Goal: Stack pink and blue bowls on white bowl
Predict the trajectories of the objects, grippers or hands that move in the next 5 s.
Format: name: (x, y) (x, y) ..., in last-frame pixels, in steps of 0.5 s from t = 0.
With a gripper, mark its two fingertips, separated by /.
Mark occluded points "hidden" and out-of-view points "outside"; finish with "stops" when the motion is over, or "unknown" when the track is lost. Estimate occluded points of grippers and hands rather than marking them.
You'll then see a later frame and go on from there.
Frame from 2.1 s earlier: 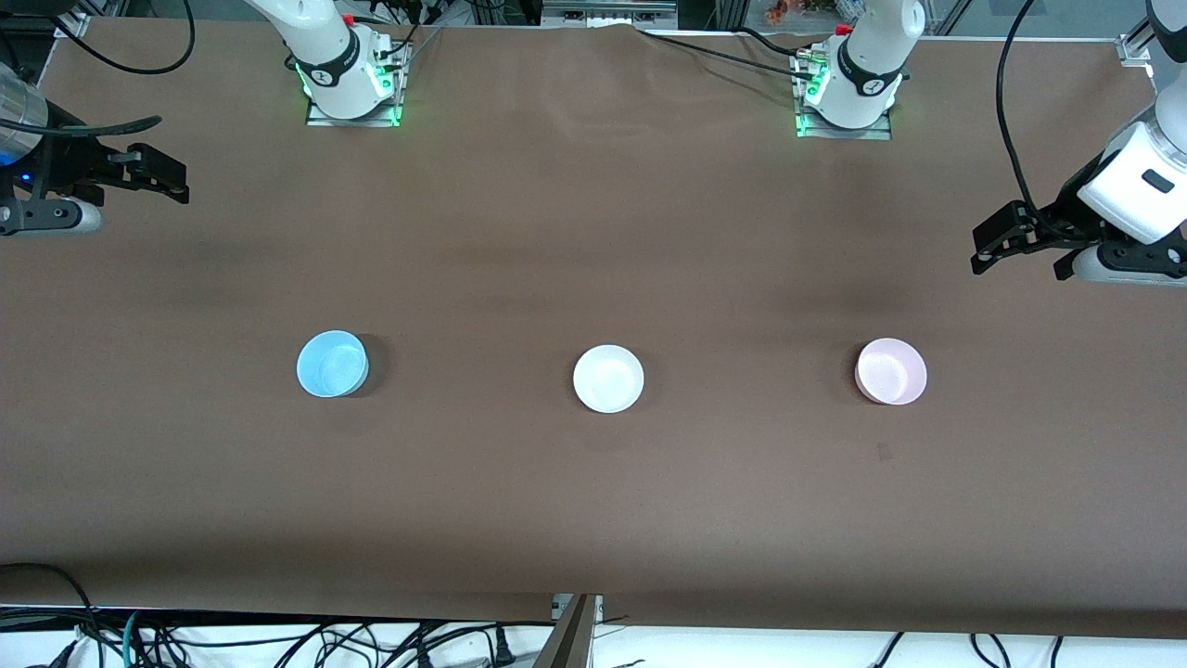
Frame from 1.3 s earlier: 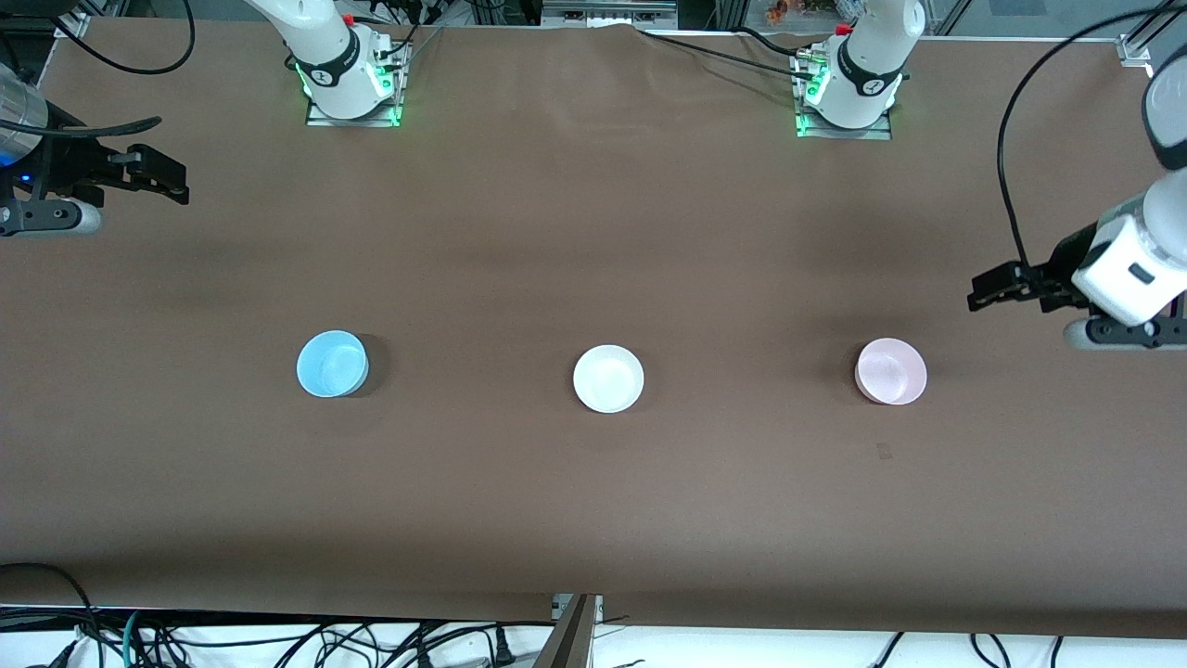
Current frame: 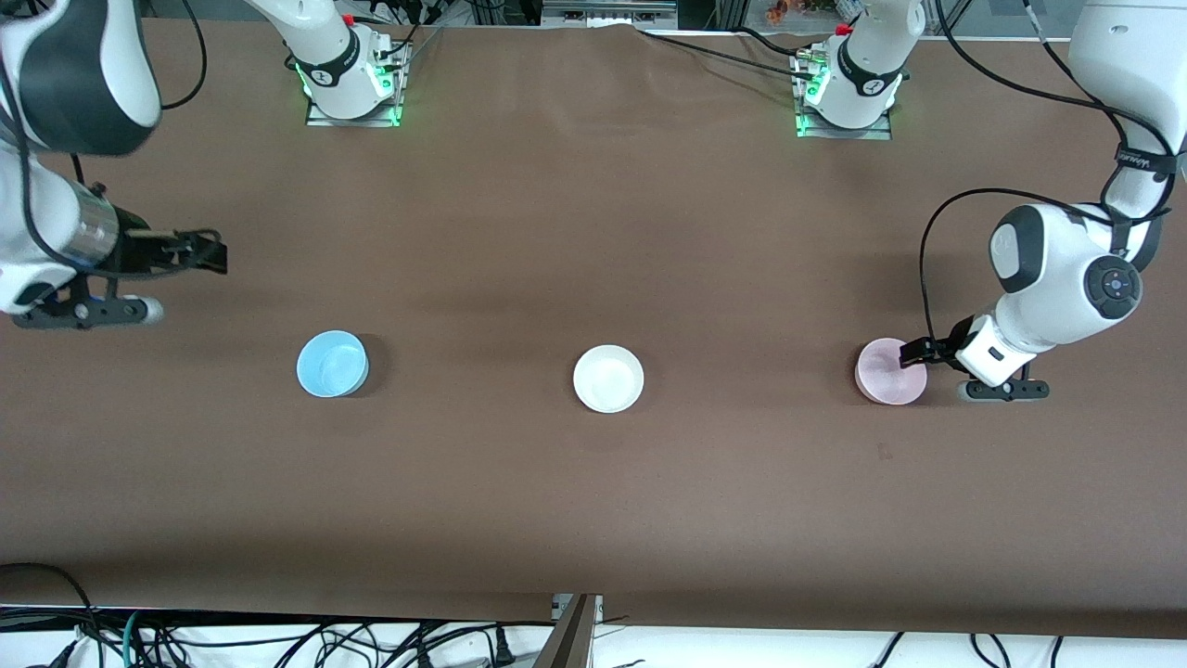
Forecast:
pink bowl: (890, 371) (890, 371) (890, 371) (890, 371) (890, 371) (890, 371) (891, 369) (877, 367) (813, 373) (748, 378) (668, 356)
robot's left gripper: (908, 361)/(957, 360) (907, 359)/(954, 359) (907, 361)/(945, 360) (911, 363)/(944, 361) (916, 363)/(946, 359) (913, 361)/(939, 357) (919, 360)/(931, 358) (923, 361)/(925, 361) (867, 375)/(869, 374) (775, 364)/(776, 363) (693, 339)/(695, 339)
robot's right gripper: (152, 272)/(221, 269) (204, 321)/(265, 318) (236, 344)/(291, 342) (255, 370)/(306, 369) (272, 369)/(320, 371) (279, 365)/(321, 366) (297, 366)/(309, 366) (302, 366)/(304, 366) stops

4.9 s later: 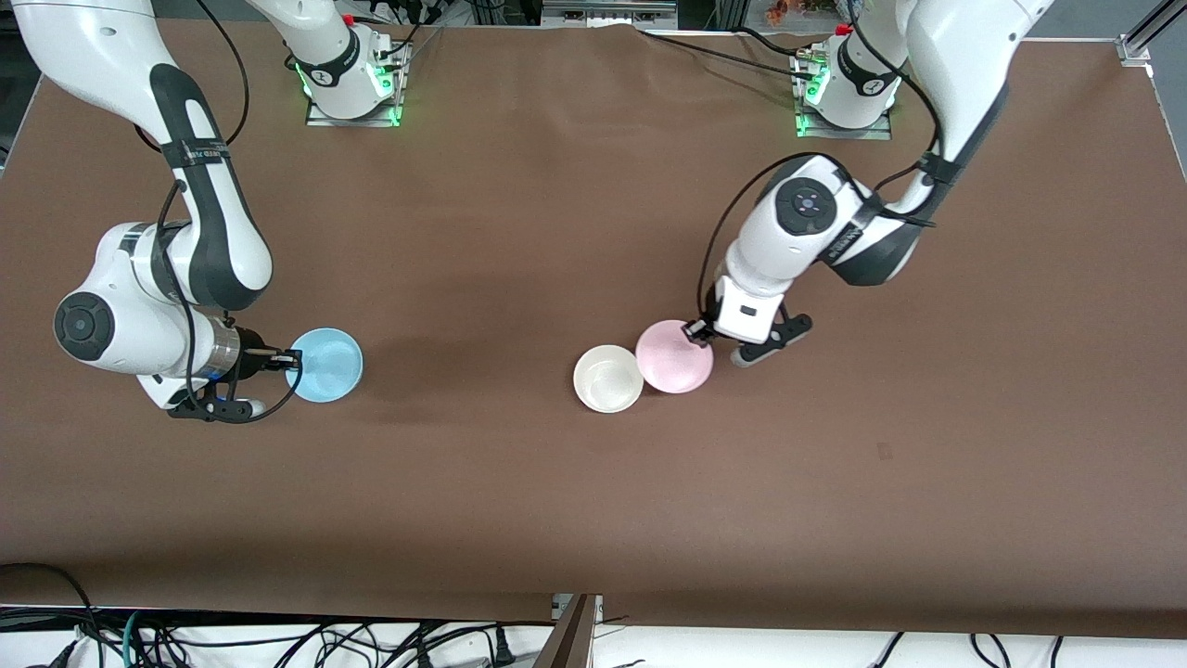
pink bowl: (673, 356) (634, 353) (612, 360) (608, 375) (609, 380) stops
blue bowl: (325, 366) (349, 358) (377, 356) (399, 354) (427, 354) (470, 355) (506, 362) (541, 368) (572, 372) (596, 374) (612, 370)
robot's left gripper: (702, 342)/(703, 341) (662, 337)/(663, 336) (638, 344)/(640, 343) (635, 356)/(636, 355) (635, 362)/(636, 361) (633, 369)/(643, 361) (635, 382)/(642, 376) (640, 384)/(640, 384) (685, 418)/(686, 418) (772, 411)/(773, 411) (921, 384)/(921, 383)
robot's right gripper: (294, 365)/(295, 365) (318, 360)/(319, 360) (347, 358)/(349, 358) (369, 355)/(370, 355) (394, 351)/(396, 351) (444, 351)/(445, 351) (480, 357)/(481, 358) (520, 361)/(522, 361) (544, 366)/(546, 366) (570, 368)/(572, 368) (584, 364)/(585, 365)

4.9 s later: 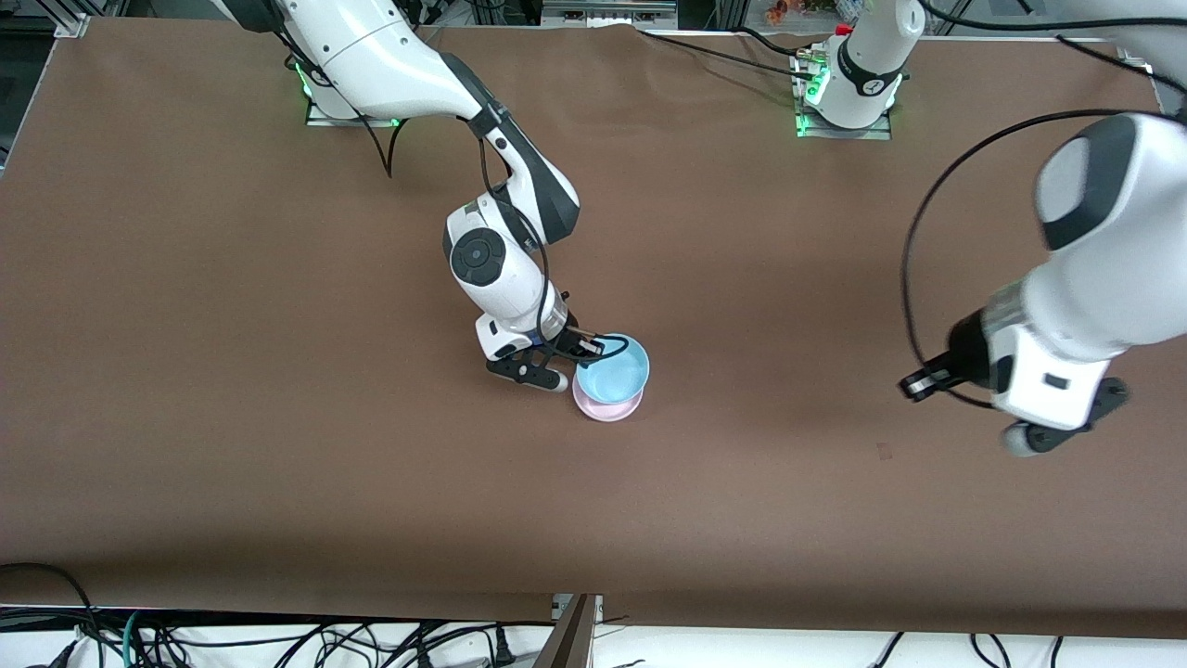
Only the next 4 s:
robot's left gripper: (903, 389)/(904, 389) (954, 350)/(954, 350) (958, 333)/(959, 333) (957, 324)/(957, 324) (957, 325)/(958, 325) (955, 326)/(960, 325) (945, 328)/(972, 326) (934, 330)/(994, 324) (931, 331)/(999, 324)
robot's right gripper: (584, 364)/(585, 364) (582, 367)/(584, 367) (579, 369)/(581, 370) (577, 370)/(581, 371) (560, 369)/(596, 378) (467, 374)/(520, 378) (290, 342)/(352, 329) (139, 267)/(216, 254) (90, 218)/(174, 208)

